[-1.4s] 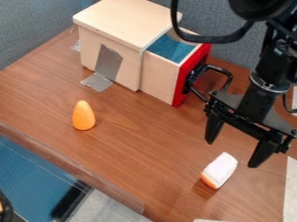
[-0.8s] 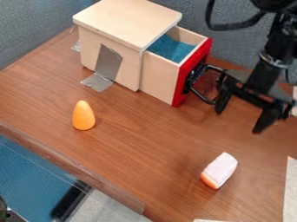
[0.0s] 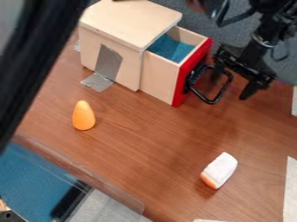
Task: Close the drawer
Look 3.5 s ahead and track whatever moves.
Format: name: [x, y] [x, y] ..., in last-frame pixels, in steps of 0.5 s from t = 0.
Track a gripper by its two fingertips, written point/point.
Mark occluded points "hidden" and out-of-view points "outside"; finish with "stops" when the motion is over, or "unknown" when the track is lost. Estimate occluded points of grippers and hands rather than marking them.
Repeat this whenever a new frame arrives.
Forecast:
wooden drawer with red front: [166, 62] [166, 62] [164, 61] [152, 55] [142, 50] [133, 47] stops
black robot gripper: [213, 82]/[241, 99] [204, 86]/[224, 102] [206, 101]/[213, 106] [195, 89]/[203, 93] [184, 83]/[192, 87] [172, 82]/[180, 87] [178, 78]/[196, 89] [186, 75]/[214, 90]

